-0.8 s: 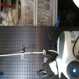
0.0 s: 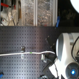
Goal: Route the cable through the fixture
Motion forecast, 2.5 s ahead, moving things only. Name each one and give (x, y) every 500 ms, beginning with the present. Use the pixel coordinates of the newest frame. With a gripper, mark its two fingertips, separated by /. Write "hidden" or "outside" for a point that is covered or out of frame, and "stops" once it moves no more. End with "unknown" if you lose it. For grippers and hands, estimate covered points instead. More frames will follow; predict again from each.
white cable with green mark: (39, 53) (39, 53) (39, 54) (38, 52) (38, 51) (37, 50)
robot's right gripper: (56, 56)/(57, 55) (56, 56)/(56, 55) (52, 56)/(53, 55) (48, 57)/(48, 56) (46, 56)/(46, 55) (44, 55)/(44, 54)

